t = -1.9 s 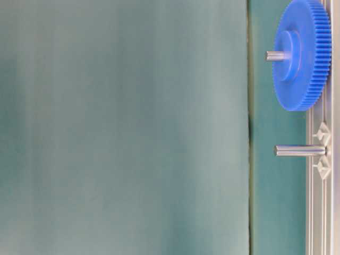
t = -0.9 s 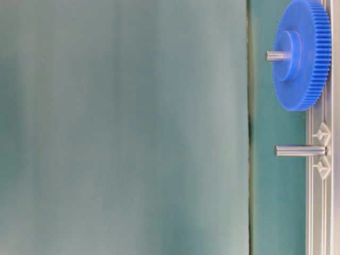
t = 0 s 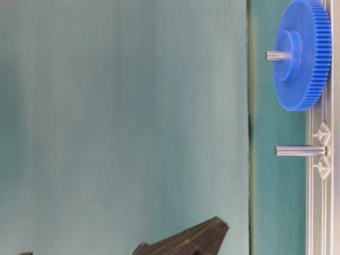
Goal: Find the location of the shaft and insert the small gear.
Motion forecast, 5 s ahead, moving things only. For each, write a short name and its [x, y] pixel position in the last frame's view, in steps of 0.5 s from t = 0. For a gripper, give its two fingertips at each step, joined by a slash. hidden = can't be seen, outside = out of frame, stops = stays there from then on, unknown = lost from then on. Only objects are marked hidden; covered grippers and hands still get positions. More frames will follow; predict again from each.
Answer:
robot's left gripper: [214, 229]/[214, 231] [245, 219]/[246, 221] [282, 211]/[283, 212] [299, 203]/[300, 204] [325, 194]/[327, 195] outside outside outside outside [339, 177]/outside outside

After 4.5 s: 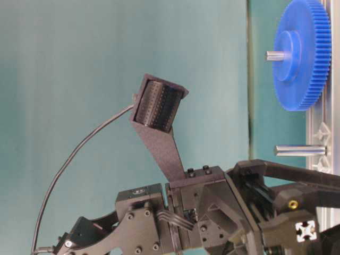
small blue gear: hidden hidden hidden hidden hidden hidden hidden [338, 189] [284, 168] [265, 162] [254, 158]
robot's left gripper: [339, 178]/outside outside outside outside outside outside outside [304, 172]/[339, 191] [252, 152]/[274, 167] [228, 145]/[244, 159] [220, 142]/[235, 154]

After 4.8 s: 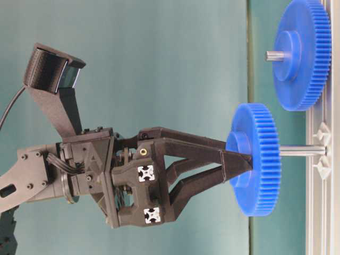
small blue gear: [255, 159] [252, 157] [249, 154] [246, 152] [261, 150] [272, 147] [274, 148] [274, 149] [274, 150] [281, 151] [291, 151]
robot's left gripper: [225, 145]/[241, 158] [215, 141]/[228, 151] [214, 141]/[228, 151] [220, 140]/[234, 148] [238, 136]/[255, 145] [249, 137]/[268, 146] [249, 148]/[267, 157] [246, 148]/[264, 156] [250, 143]/[268, 151] [253, 142]/[272, 150] [269, 144]/[290, 152]

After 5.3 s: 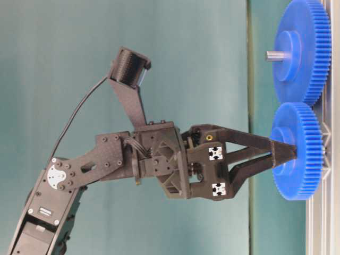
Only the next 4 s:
robot's left gripper: [266, 143]/[287, 151] [260, 141]/[287, 151] [244, 137]/[268, 147] [220, 137]/[239, 146] [208, 136]/[226, 145] [201, 140]/[217, 150] stops

